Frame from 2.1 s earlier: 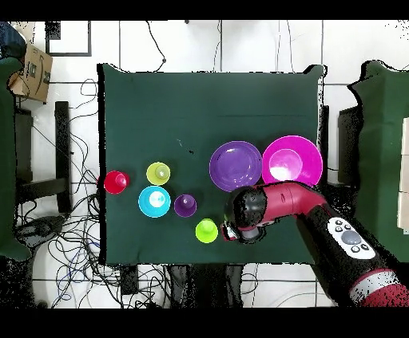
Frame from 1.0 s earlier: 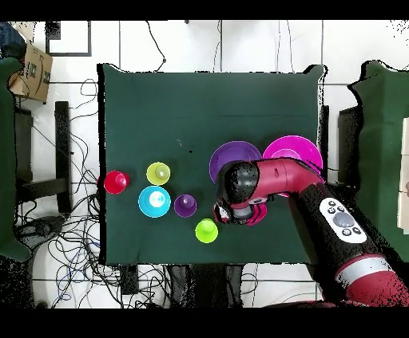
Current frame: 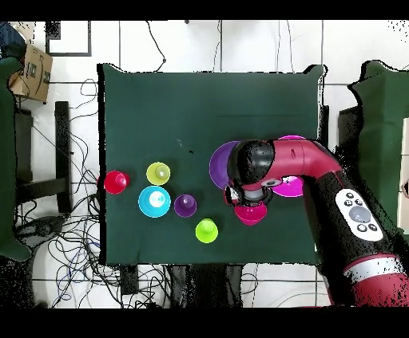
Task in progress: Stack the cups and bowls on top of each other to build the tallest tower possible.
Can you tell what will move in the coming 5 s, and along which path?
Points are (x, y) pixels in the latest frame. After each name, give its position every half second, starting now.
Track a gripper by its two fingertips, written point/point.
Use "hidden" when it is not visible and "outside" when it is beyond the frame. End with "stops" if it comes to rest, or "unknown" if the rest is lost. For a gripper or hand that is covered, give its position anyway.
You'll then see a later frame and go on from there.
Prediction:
small crimson bowl: (251, 211) (251, 211) (251, 211) (251, 211) (251, 211) (251, 211) (251, 211) (251, 211) (252, 217) (255, 232) (255, 237)
gripper: (236, 204)/(249, 203) (234, 196)/(247, 195) (233, 199)/(245, 198) (232, 204)/(244, 203) (231, 202)/(243, 200) (230, 204)/(241, 202) (231, 214)/(242, 212) (232, 216)/(244, 214) (238, 222)/(249, 220) (237, 237)/(248, 235) (238, 243)/(248, 241)

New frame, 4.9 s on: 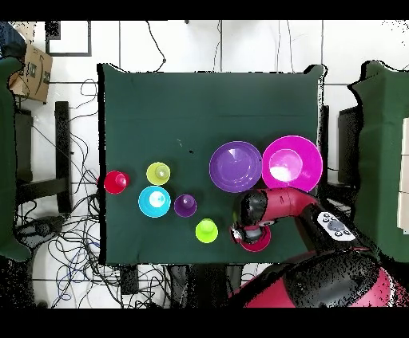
small crimson bowl: (255, 237) (256, 239) (255, 236) (256, 231) (258, 228) (259, 225) (264, 222) (270, 216) (256, 207) hidden hidden
gripper: (238, 243)/(249, 241) (237, 242)/(248, 241) (236, 238)/(247, 236) (241, 231)/(246, 230) (248, 225)/(249, 225) (249, 225)/(250, 225) (251, 218)/(251, 218) (254, 211)/(254, 211) (240, 202)/(240, 202) (229, 186)/(229, 186) (232, 174)/(232, 174)

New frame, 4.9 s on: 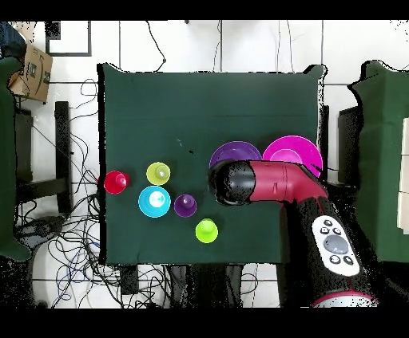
gripper: (231, 176)/(231, 176) (232, 169)/(232, 169) (229, 165)/(229, 165) (226, 168)/(226, 168) (227, 171)/(227, 171) (226, 168)/(226, 168) (227, 167)/(228, 167) (224, 168)/(236, 168) (225, 168)/(237, 168) (227, 176)/(239, 177) (228, 183)/(241, 184)

